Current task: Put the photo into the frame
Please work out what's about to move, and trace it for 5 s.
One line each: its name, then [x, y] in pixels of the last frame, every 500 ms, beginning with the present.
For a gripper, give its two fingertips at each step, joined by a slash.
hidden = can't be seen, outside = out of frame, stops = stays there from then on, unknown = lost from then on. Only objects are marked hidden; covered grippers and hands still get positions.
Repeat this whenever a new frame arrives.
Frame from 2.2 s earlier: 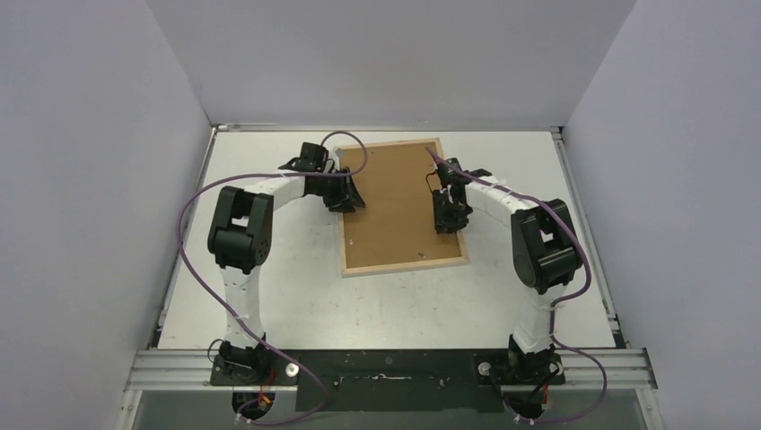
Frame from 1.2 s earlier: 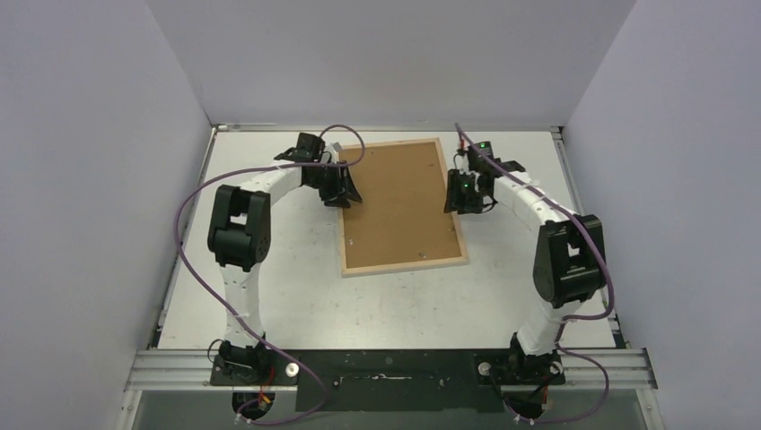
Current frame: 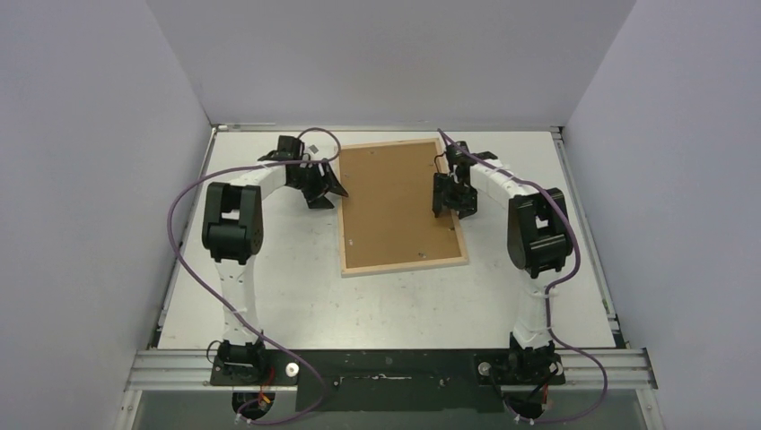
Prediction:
wooden picture frame with brown backing: [396, 204] [392, 219] [389, 231] stops
robot's left gripper: [334, 205]/[347, 195] [337, 213]/[344, 207] [326, 228]/[336, 221] [340, 197]/[348, 192] [344, 211]/[351, 207] [339, 223]/[347, 220] stops
robot's right gripper: [437, 215]/[458, 217] [435, 226]/[456, 226] [438, 232]/[459, 232] [425, 183]/[444, 185] [414, 200]/[430, 202] [413, 195]/[428, 197] [416, 189]/[429, 191] [421, 185]/[434, 188] stops

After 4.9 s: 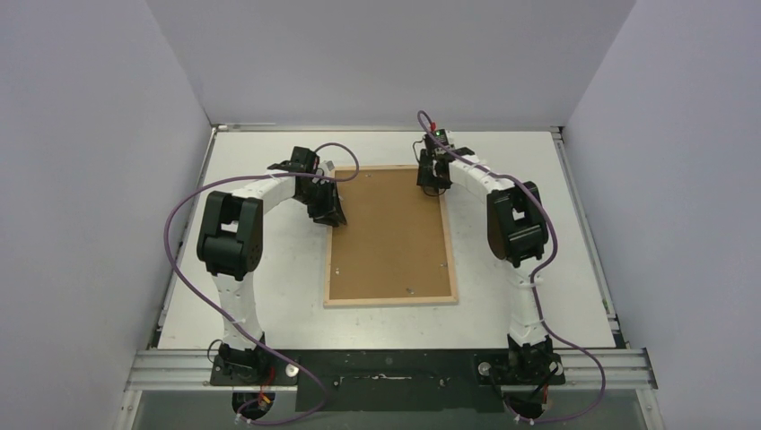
robot's left gripper: [338, 225]/[345, 223] [338, 225]/[345, 223] [338, 226]/[345, 224] [337, 227]/[345, 224] [338, 227]/[345, 224] [338, 227]/[345, 224] [338, 225]/[346, 222] [322, 199]/[338, 193] [321, 223]/[337, 217] [325, 229]/[336, 225] [327, 229]/[336, 226]
robot's right gripper: [424, 185]/[436, 186] [424, 188]/[437, 189] [425, 179]/[439, 180] [418, 199]/[428, 199] [427, 196]/[438, 197] [426, 193]/[438, 194] [420, 190]/[433, 191] [392, 164]/[405, 166] [360, 185]/[372, 185] [359, 178]/[372, 178] [360, 175]/[373, 175]

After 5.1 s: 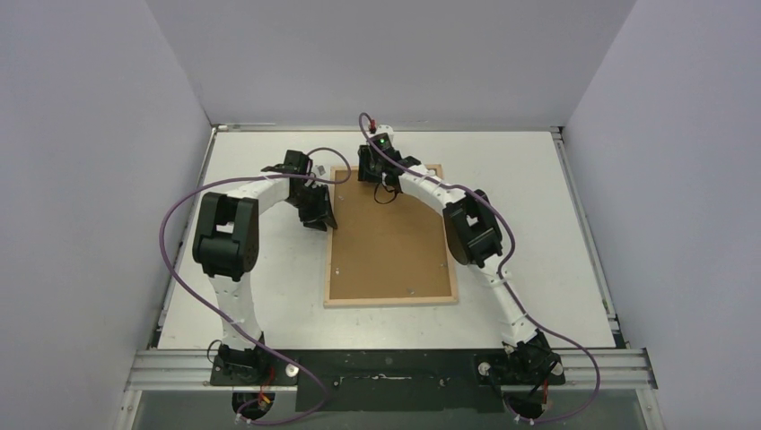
robot's left gripper: [327, 229]/[336, 227] [328, 229]/[336, 227] [328, 229]/[336, 227] [328, 230]/[335, 227] [328, 230]/[335, 227] [328, 230]/[335, 227] [328, 230]/[335, 227] [329, 230]/[336, 227] [315, 190]/[324, 185] [314, 167]/[329, 158] [326, 157]/[339, 148]
robot's right gripper: [361, 174]/[373, 174] [359, 172]/[371, 171] [362, 171]/[372, 171] [365, 173]/[372, 173] [365, 175]/[372, 175] [364, 173]/[371, 174] [365, 172]/[372, 172] [360, 168]/[368, 168] [382, 150]/[391, 152] [361, 179]/[370, 181] [400, 159]/[410, 163]

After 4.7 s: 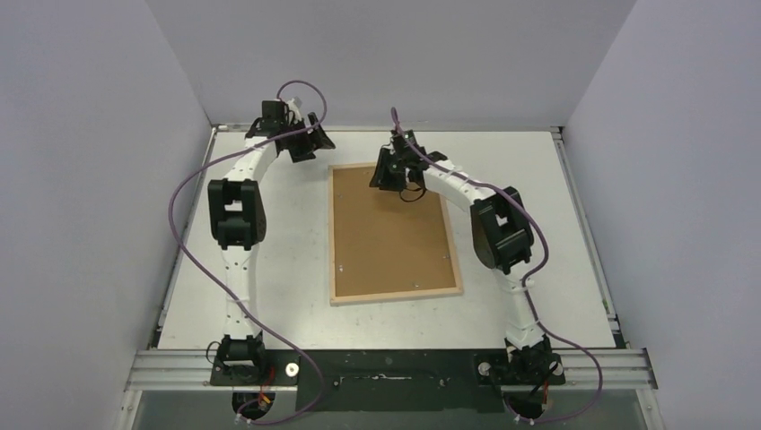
wooden picture frame with brown backing: [390, 228] [392, 230] [402, 239] [413, 249] [416, 252] [416, 252] [416, 252] [416, 252] [419, 253] stops
robot's left gripper: [315, 156]/[334, 146] [334, 157]/[344, 149] [349, 174]/[356, 166] [355, 185]/[362, 178] [332, 175]/[349, 162] [343, 227]/[364, 219] [338, 248]/[356, 240] [350, 253]/[365, 246] [355, 252]/[365, 247] stops
robot's right gripper: [372, 184]/[381, 186] [421, 155]/[432, 159] [436, 185]/[459, 193] [441, 208]/[466, 217] [441, 244]/[466, 246] [441, 291]/[460, 291] [431, 294]/[450, 295] [431, 302]/[450, 301] [434, 308]/[451, 307] [435, 310]/[448, 310] [440, 312]/[454, 311]

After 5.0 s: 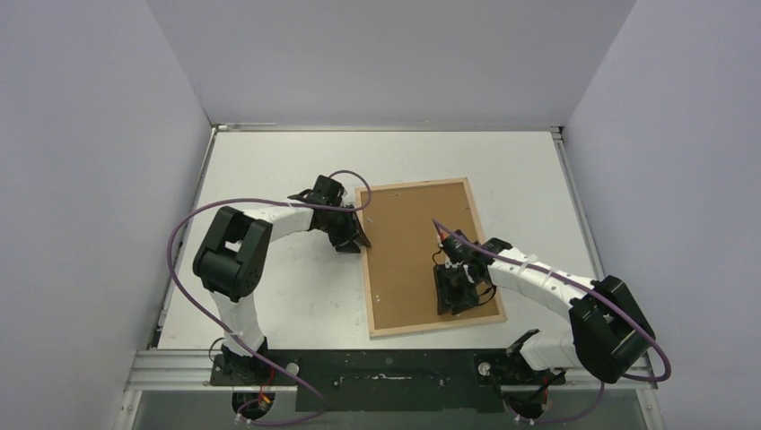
robot's left gripper: [361, 250]/[370, 245] [363, 249]/[371, 244] [361, 247]/[367, 245] [349, 241]/[354, 239] [349, 241]/[355, 239] [349, 241]/[355, 239] [349, 241]/[355, 239] [347, 242]/[358, 238] [341, 243]/[359, 235] [347, 249]/[363, 242] [350, 257]/[360, 252]
robot's right gripper: [439, 312]/[453, 312] [442, 313]/[454, 312] [437, 295]/[449, 294] [428, 302]/[440, 300] [424, 304]/[434, 303] [425, 311]/[435, 310] [428, 313]/[439, 312] [397, 264]/[412, 264] [354, 278]/[369, 278] [346, 286]/[364, 287] [348, 287]/[364, 288]

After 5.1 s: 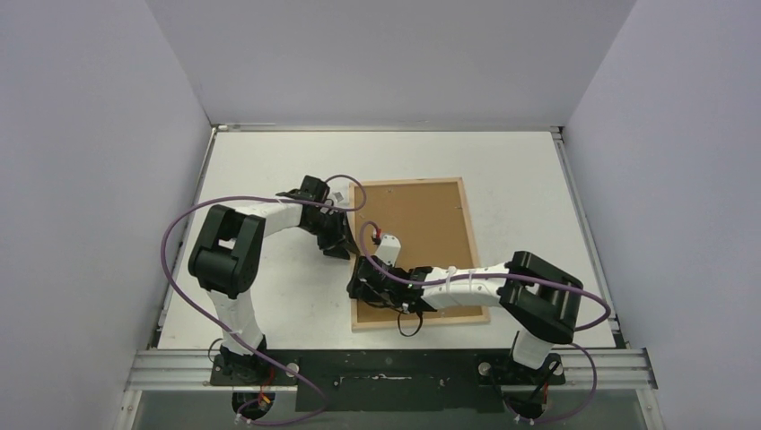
robot's left gripper: [351, 257]/[359, 253] [351, 258]/[359, 254] [351, 258]/[359, 254] [351, 258]/[359, 254] [348, 252]/[363, 244] [339, 203]/[357, 193] [341, 201]/[352, 195] [348, 207]/[353, 203] stops
robot's right gripper: [349, 287]/[365, 289] [354, 291]/[373, 292] [346, 293]/[364, 293] [342, 291]/[359, 291] [350, 265]/[369, 263] [388, 236]/[407, 237] [365, 216]/[378, 219] [359, 215]/[368, 218] [357, 210]/[365, 212] [354, 211]/[361, 214] [352, 210]/[359, 213]

